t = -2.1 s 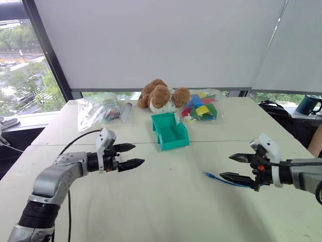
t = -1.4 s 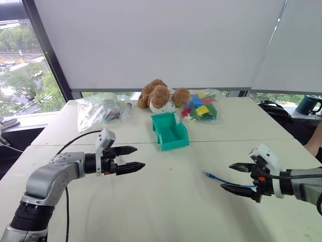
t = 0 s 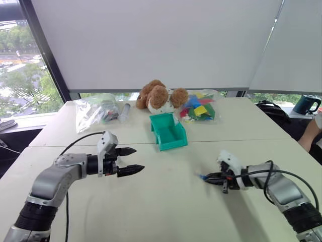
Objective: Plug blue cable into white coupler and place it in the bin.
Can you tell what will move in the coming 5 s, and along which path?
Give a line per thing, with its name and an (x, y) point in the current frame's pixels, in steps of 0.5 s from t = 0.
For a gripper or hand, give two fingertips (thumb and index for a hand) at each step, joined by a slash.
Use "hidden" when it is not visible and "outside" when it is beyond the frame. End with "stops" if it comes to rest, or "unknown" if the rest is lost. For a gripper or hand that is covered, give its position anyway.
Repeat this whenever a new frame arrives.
blue ethernet cable: (226, 180) (189, 187) (189, 187) (189, 185) (193, 164) (197, 148) (201, 135) (201, 129) (195, 127) (191, 126) (192, 127)
left gripper: (137, 151)/(145, 167) (147, 161)/(152, 181) (156, 175)/(156, 198) (163, 176)/(162, 194) (168, 168)/(168, 171) (169, 157)/(169, 160) (171, 148)/(171, 151) (167, 146)/(168, 152) (135, 145)/(143, 162) (102, 148)/(116, 160) (118, 154)/(124, 157)
right gripper: (205, 176)/(204, 180) (166, 185)/(166, 192) (181, 175)/(179, 198) (196, 174)/(191, 198) (194, 166)/(184, 181) (179, 154)/(174, 163) (168, 145)/(166, 148) (169, 146)/(168, 148) (167, 149)/(166, 151) (163, 152)/(162, 154) (165, 153)/(163, 155)
human hand: outside (301, 145)/(293, 140) (294, 136)/(288, 134) (296, 134)/(292, 133) (297, 133)/(293, 133) (295, 135)/(290, 134) (294, 137)/(288, 134) outside outside outside outside

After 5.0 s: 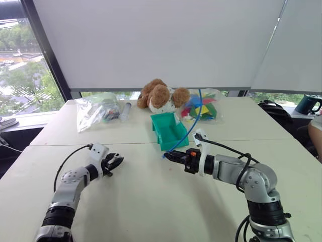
blue ethernet cable: (192, 127) (184, 129) (168, 137) (162, 148) (159, 154) (160, 160) (158, 160) (148, 166) (152, 151) (161, 120) (154, 109)
white coupler: (117, 157) (146, 167) (169, 179) (170, 179) (170, 179) (172, 180) (170, 181) (160, 188) (163, 178) (164, 152) (162, 136)
left gripper: (118, 154)/(124, 157) (148, 165)/(153, 170) (172, 178)/(175, 186) (173, 178)/(175, 186) (173, 178)/(175, 186) (175, 179)/(177, 186) (172, 180)/(175, 187) (163, 183)/(165, 195) (144, 170)/(148, 190) (136, 154)/(145, 170) (135, 151)/(146, 164)
right gripper: (165, 153)/(163, 155) (168, 156)/(167, 159) (169, 165)/(168, 168) (170, 170)/(169, 173) (169, 172)/(168, 175) (171, 173)/(171, 177) (168, 174)/(169, 178) (158, 179)/(159, 183) (162, 168)/(162, 172) (165, 143)/(165, 147) (166, 121)/(162, 127)
human hand: outside (319, 156)/(313, 154) (317, 146)/(309, 144) (319, 148)/(313, 147) (321, 157)/(316, 157) outside outside (311, 165)/(307, 164) outside outside outside

